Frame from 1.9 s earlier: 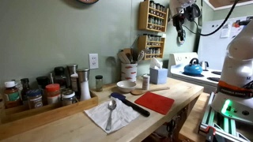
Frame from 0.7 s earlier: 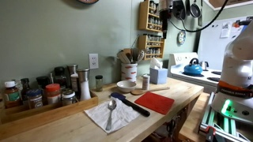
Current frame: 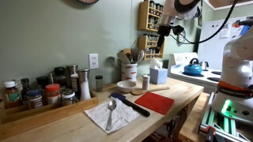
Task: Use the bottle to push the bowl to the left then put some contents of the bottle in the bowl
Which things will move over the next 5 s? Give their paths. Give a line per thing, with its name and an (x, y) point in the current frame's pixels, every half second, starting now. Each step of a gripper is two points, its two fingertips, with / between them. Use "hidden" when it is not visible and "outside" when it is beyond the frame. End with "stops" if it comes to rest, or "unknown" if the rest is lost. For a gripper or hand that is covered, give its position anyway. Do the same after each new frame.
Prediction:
gripper: (157, 53)/(157, 53) (155, 57)/(155, 58) (155, 65)/(155, 66) (156, 72)/(155, 74) (155, 72)/(154, 74) (151, 77)/(148, 80) (152, 80)/(148, 84) (149, 81)/(144, 84) (150, 82)/(145, 85) (148, 83)/(145, 85) (148, 81)/(146, 83)

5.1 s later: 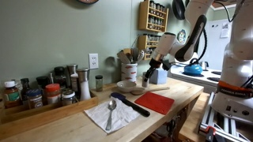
white spice bottle: (145, 80) (142, 74) (139, 79) (136, 81) (132, 81) (129, 82) (129, 82) (127, 83) stops
white bowl: (126, 86) (126, 86) (126, 86) (124, 87) (120, 87) (117, 88) (116, 88) (114, 88) (111, 89) stops
gripper: (148, 79)/(145, 81) (143, 74)/(142, 76) (140, 78)/(140, 81) (136, 81)/(137, 84) (132, 81)/(133, 85) (130, 82)/(131, 85) (129, 82)/(131, 85) (127, 83)/(129, 86) (126, 84)/(127, 87) (125, 83)/(127, 87) (126, 80)/(128, 85)

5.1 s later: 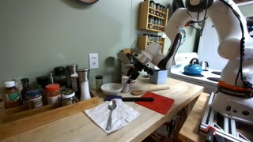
white spice bottle: (125, 84) (125, 84) (126, 84) (126, 84) (126, 84) (126, 84) (126, 84) (127, 85) (128, 80) (126, 70) (128, 65)
gripper: (126, 79)/(128, 83) (126, 76)/(129, 80) (128, 80)/(132, 85) (127, 80)/(131, 84) (126, 82)/(130, 87) (125, 84)/(128, 88) (124, 85)/(127, 88) (127, 86)/(130, 90) (127, 82)/(129, 85) (126, 71)/(128, 74) (129, 66)/(132, 68)

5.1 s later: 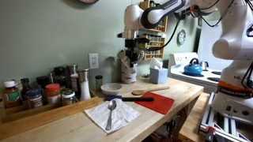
white spice bottle: (128, 65) (127, 64) (125, 65) (124, 67) (122, 68) (121, 68) (121, 67) (123, 65) (122, 64) stops
gripper: (129, 66)/(132, 68) (128, 65)/(132, 67) (126, 64)/(130, 67) (123, 66)/(127, 69) (122, 68)/(125, 70) (120, 67)/(124, 69) (121, 67)/(125, 69) (123, 64)/(127, 65) (121, 62)/(126, 64) stops

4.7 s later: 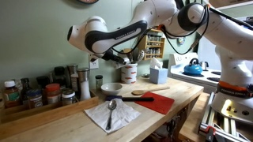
white spice bottle: (121, 63) (121, 62) (121, 62) (120, 62) (119, 63) (116, 65) (114, 66) (109, 66) (105, 65) (103, 61) (99, 60)
gripper: (120, 61)/(125, 63) (120, 60)/(125, 62) (120, 60)/(125, 61) (120, 60)/(125, 61) (118, 62)/(123, 63) (116, 65)/(120, 66) (114, 65)/(118, 66) (109, 66)/(113, 67) (105, 65)/(109, 66) (104, 62)/(108, 63) (99, 60)/(104, 61)

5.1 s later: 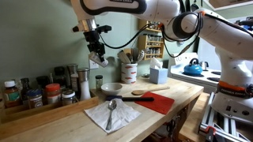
white spice bottle: (98, 60) (94, 58) (88, 54) (78, 49) (67, 48) (53, 52) (52, 64) (50, 76) (49, 87) (50, 97) (50, 106)
gripper: (99, 60)/(103, 61) (95, 60)/(100, 61) (86, 54)/(92, 56) (78, 51)/(84, 53) (65, 49)/(73, 50) (50, 56)/(60, 58) (48, 75)/(59, 76) (48, 76)/(59, 78) (46, 92)/(58, 94) (47, 107)/(59, 107) (46, 111)/(60, 111)

